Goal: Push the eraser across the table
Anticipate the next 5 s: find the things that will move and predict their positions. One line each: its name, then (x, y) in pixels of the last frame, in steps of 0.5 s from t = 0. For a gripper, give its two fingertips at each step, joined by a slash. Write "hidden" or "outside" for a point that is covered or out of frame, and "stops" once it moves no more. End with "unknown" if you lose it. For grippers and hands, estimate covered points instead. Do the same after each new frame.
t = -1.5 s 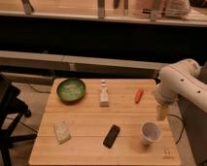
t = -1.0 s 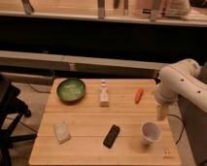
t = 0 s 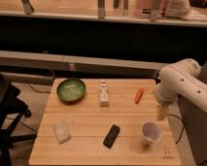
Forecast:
white paper cup: (151, 134) (151, 134) (150, 134) (151, 134) (151, 134) (150, 134) (148, 134) (147, 134) (146, 134) (147, 137) (146, 137)
robot's right gripper: (160, 119)/(154, 95) (160, 119)/(153, 96) (154, 123)/(147, 100) (150, 126)/(143, 102) (147, 128)/(140, 105) (145, 132)/(136, 109) (142, 133)/(134, 111) (142, 135)/(133, 112) (141, 137)/(132, 114) (142, 139)/(132, 116) (142, 141)/(132, 117)

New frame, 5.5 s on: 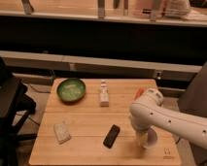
white paper cup: (147, 138) (144, 143) (145, 144) (147, 147) (149, 150) (152, 155) (158, 160) hidden hidden hidden hidden
robot's right gripper: (141, 144)/(131, 119) (139, 141)/(133, 125) (137, 139)/(134, 131) (134, 135)/(133, 134) (132, 136)/(132, 135) (130, 136)/(129, 135) (125, 137)/(124, 135) (122, 137)/(121, 136) (116, 136)/(115, 135) (112, 137)/(111, 136) (111, 137)/(111, 136)

